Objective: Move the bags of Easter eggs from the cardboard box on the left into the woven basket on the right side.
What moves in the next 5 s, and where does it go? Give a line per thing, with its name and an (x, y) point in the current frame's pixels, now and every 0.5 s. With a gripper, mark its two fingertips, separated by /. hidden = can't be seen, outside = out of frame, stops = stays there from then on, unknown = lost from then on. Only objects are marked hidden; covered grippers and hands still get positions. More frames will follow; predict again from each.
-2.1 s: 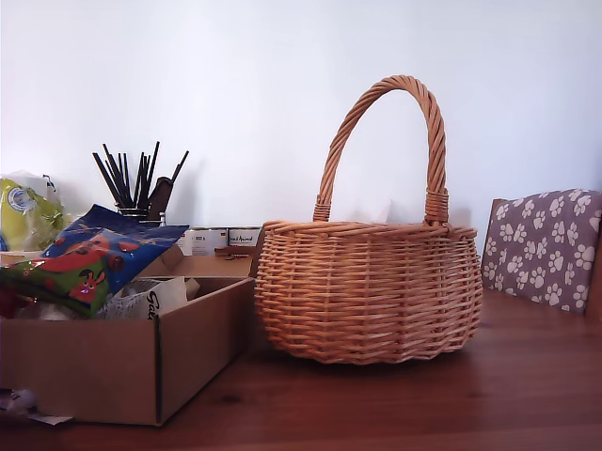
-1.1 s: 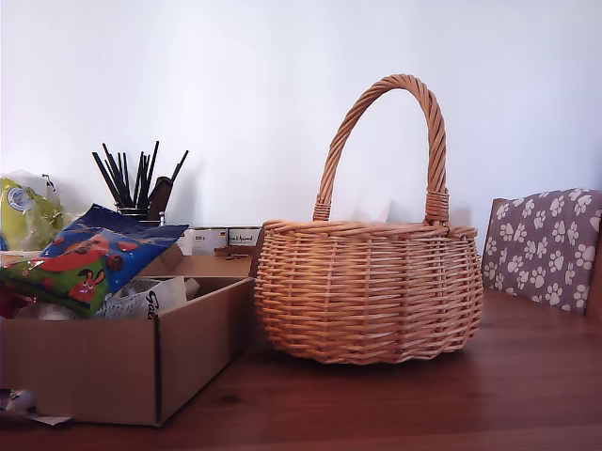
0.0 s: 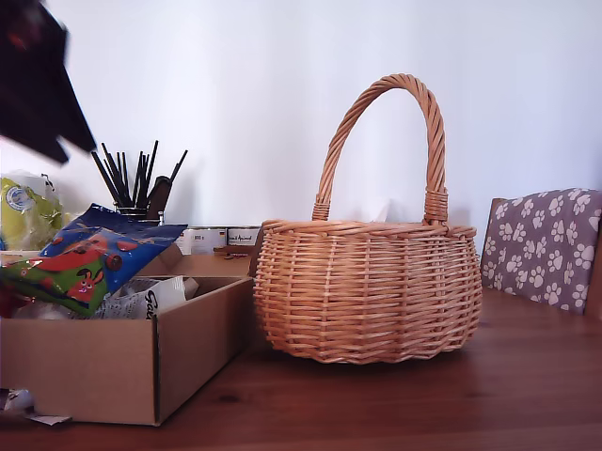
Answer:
blue Terry's mini eggs bag: (92, 258) (92, 258) (96, 245) (100, 231) (113, 196) (108, 217) (104, 252) (109, 251) (109, 248) (115, 227) (124, 196)
red and cream mini bunnies bag: (33, 287) (33, 287) (39, 271) (45, 256) (56, 238) (73, 251) (83, 269) stops
white Galaxy candy bag: (118, 321) (118, 321) (124, 320) (131, 318) (134, 318) (130, 330) (127, 341) stops
white and mint green candy bag: (132, 308) (132, 308) (135, 308) (138, 308) (139, 308) (141, 312) stops
black robot gripper: (66, 162)/(94, 150) (70, 210)/(129, 207) (87, 210)/(123, 206) (104, 210)/(116, 204) (114, 173)/(117, 168) (121, 135)/(126, 130) (106, 139)/(124, 131) (103, 166)/(122, 158) (122, 191)/(129, 184) (135, 196)/(137, 189) (143, 187)/(146, 181)

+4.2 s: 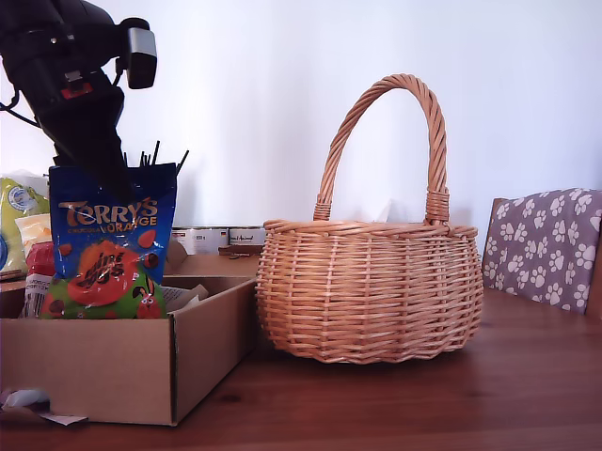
blue Terry's mini eggs bag: (109, 246) (118, 215) (128, 183) (157, 160) (264, 170) (355, 185) (382, 209) (375, 244) hidden hidden hidden
black robot gripper: (130, 201)/(132, 195) (138, 192)/(141, 186) (146, 184)/(150, 177) (173, 179)/(178, 172) (279, 188)/(284, 182) (372, 210)/(378, 204) (373, 237)/(416, 219) (346, 193)/(388, 180) (297, 140)/(318, 131) (195, 102)/(203, 95) (84, 116)/(90, 109)

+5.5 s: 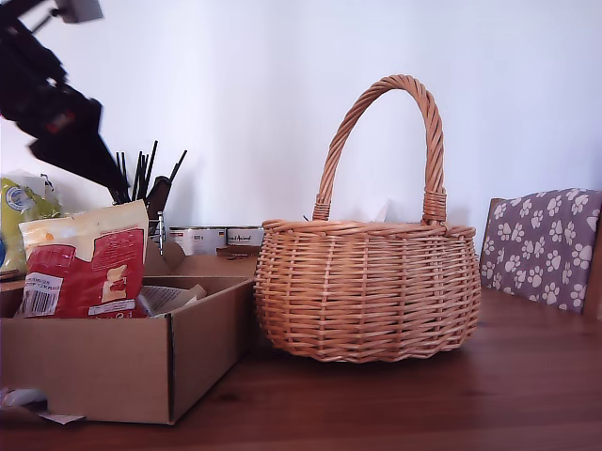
red and cream mini bunnies bag: (87, 269) (81, 265) (74, 264) (65, 274) (78, 263) (121, 205) (164, 147) (249, 133) (319, 153) (354, 183) (377, 207)
black robot gripper: (122, 191)/(129, 186) (114, 228)/(120, 221) (112, 257)/(118, 249) (110, 290)/(116, 282) (119, 294)/(125, 287) (166, 220)/(173, 213) (214, 145)/(220, 139) (292, 121)/(297, 113) (352, 140)/(356, 132) (384, 179)/(392, 168) (397, 208)/(421, 188)

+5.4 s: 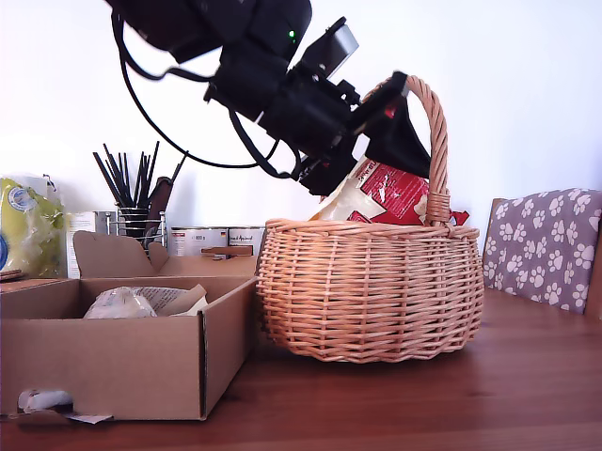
white Galaxy candy bag: (137, 344) (137, 344) (137, 344) (137, 344) (137, 344) (137, 344) (137, 345) (137, 348) (139, 349) (143, 344) (159, 253)
black robot gripper: (386, 207)/(436, 177) (352, 162)/(396, 140) (299, 135)/(314, 117) (186, 140)/(194, 132) (104, 208)/(112, 200) (62, 292)/(70, 285) (97, 343)/(108, 331) (108, 364)/(122, 350) (118, 370)/(131, 359) (124, 365)/(132, 358) (144, 258)/(151, 251)

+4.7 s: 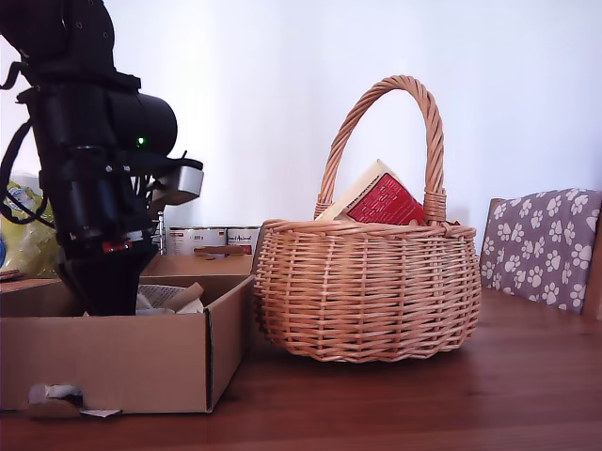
red and cream mini bunnies bag: (380, 218) (380, 218) (380, 218) (388, 240) stops
white Galaxy candy bag: (142, 340) (170, 195) (290, 126) (369, 209) hidden hidden hidden hidden hidden hidden hidden
black robot gripper: (123, 361)/(131, 354) (158, 189)/(165, 182) (271, 120)/(277, 114) (354, 201)/(360, 195) (354, 241)/(365, 233) (342, 187)/(368, 175) (292, 169)/(323, 156) (224, 194)/(249, 184) (162, 232)/(176, 225) (132, 308)/(141, 302) (141, 340)/(156, 329)

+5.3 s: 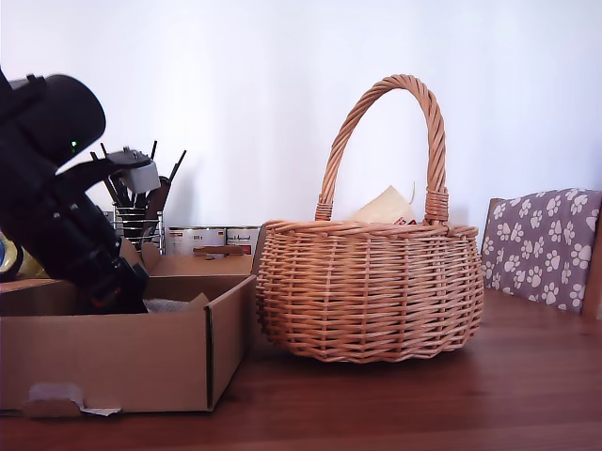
red and cream mini bunnies bag: (387, 241) (387, 241) (387, 241) (387, 241) (387, 241) (382, 247) (377, 254) (375, 257) stops
white and mint green candy bag: (147, 328) (139, 283) (132, 239) (181, 198) (313, 163) (329, 192) (345, 221) (345, 226) (342, 224) stops
black robot gripper: (146, 359)/(165, 346) (139, 301)/(153, 290) (132, 243)/(141, 234) (182, 192)/(188, 186) (319, 154)/(325, 149) (336, 187)/(348, 177) (354, 221)/(371, 205) (289, 179)/(303, 166) (204, 119)/(212, 111) outside outside

